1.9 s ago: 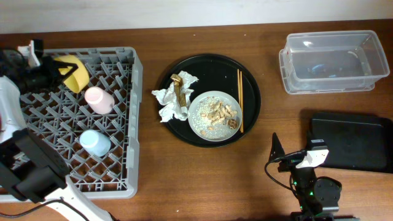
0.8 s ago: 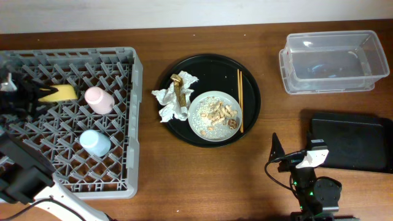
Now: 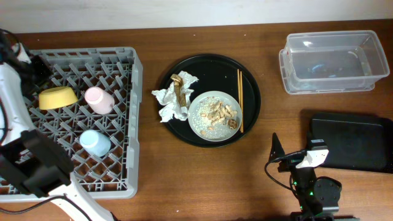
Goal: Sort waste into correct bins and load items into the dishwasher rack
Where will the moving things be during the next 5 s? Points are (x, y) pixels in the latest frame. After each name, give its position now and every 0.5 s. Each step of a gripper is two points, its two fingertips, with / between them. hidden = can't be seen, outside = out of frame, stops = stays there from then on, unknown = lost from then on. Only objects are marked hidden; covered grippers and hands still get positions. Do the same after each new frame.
yellow bowl: (57, 98) (61, 103) stops
robot's left gripper: (48, 80)/(48, 80) (53, 102)/(53, 102) (18, 91)/(36, 75) (29, 127)/(58, 98) (25, 129)/(55, 100) stops
robot's right gripper: (275, 134)/(306, 131) (275, 134)/(306, 131) (275, 134)/(306, 131) (275, 134)/(306, 131) (259, 143)/(276, 131) (294, 135)/(298, 118) (230, 61)/(255, 60) (177, 88)/(198, 80) (179, 97)/(189, 94) (181, 102)/(181, 102) (203, 58)/(203, 58)

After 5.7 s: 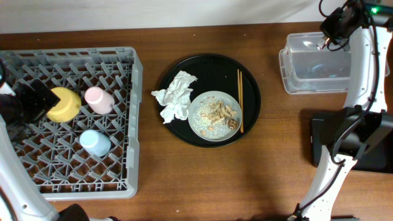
gold wrapper: (327, 39) (321, 56) (319, 64) stops
crumpled white napkin: (175, 88) (175, 88) (175, 88) (175, 88) (175, 88) (188, 79) (271, 44) (306, 43) (320, 55) (335, 66) (338, 68)
robot's right gripper: (329, 34)/(330, 34) (307, 30)/(323, 50) (197, 63)/(221, 64) (174, 86)/(186, 85) (178, 89)/(180, 89) (190, 75)/(191, 75) (285, 22)/(285, 22) (336, 19)/(350, 36) (264, 36)/(287, 50) (167, 97)/(192, 92) (175, 107)/(182, 106)

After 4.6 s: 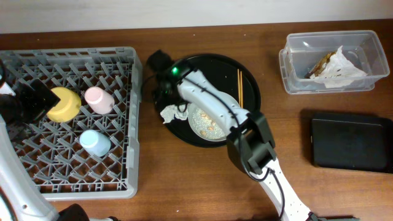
crumpled white napkin: (177, 106) (181, 104) (269, 76) (333, 68) stops
grey plate with food scraps: (215, 116) (215, 117) (216, 117) (216, 117) (216, 117) (216, 117) (216, 117) (215, 117) (210, 118) stops
robot's right gripper: (161, 105)/(184, 100) (176, 103)/(180, 102) (289, 23)/(289, 24) (309, 29)/(332, 45) (249, 63)/(265, 66) (255, 104)/(255, 104) (249, 110)/(249, 110) (246, 112)/(246, 112) (239, 114)/(239, 114) (236, 91)/(241, 91) (241, 85)/(247, 85)

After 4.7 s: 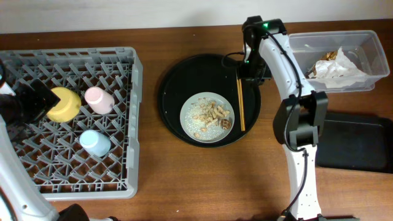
wooden chopstick: (242, 100) (242, 100) (241, 101) (241, 103) (240, 105) (241, 102) (215, 94) (168, 91) (150, 93) (132, 96) (125, 97)
robot's right gripper: (243, 86)/(249, 86) (239, 84)/(245, 84) (239, 87)/(244, 87) (242, 88)/(245, 88) (242, 91)/(246, 92) (243, 93)/(243, 93) (229, 65)/(230, 65) (142, 73)/(142, 73) (125, 78)/(126, 78) (130, 85)/(142, 86) (230, 66)/(241, 71)

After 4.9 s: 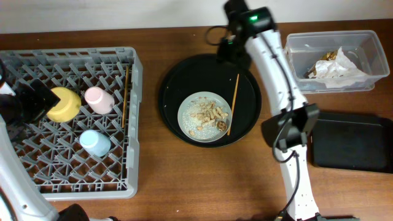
wooden chopstick: (233, 104) (233, 104) (232, 105) (199, 98) (166, 90) (122, 94) (124, 100) stops
robot's right gripper: (221, 65)/(233, 69) (235, 86)/(242, 88) (231, 93)/(233, 94) (247, 74)/(247, 74) (202, 60)/(202, 60) (120, 82)/(120, 82) (118, 86)/(127, 86) (167, 66)/(186, 69) (245, 42)/(279, 43) (278, 61)/(314, 60) (251, 62)/(281, 64)

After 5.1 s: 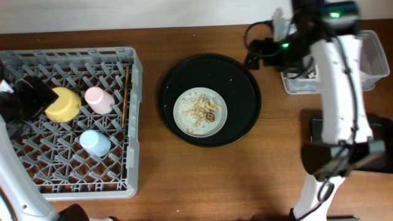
grey plate with food scraps: (200, 112) (200, 112) (200, 112) (203, 112) (207, 110) (211, 109) (246, 107) (255, 102) (285, 103) (329, 111) (356, 119)
robot's right gripper: (241, 68)/(270, 70) (169, 90)/(192, 89) (168, 103)/(180, 103) (175, 110)/(182, 110) (179, 114)/(179, 114) (186, 109)/(186, 109) (219, 103)/(219, 103) (230, 92)/(230, 92) (251, 84)/(251, 84) (305, 93)/(305, 93) (342, 99)/(342, 99)

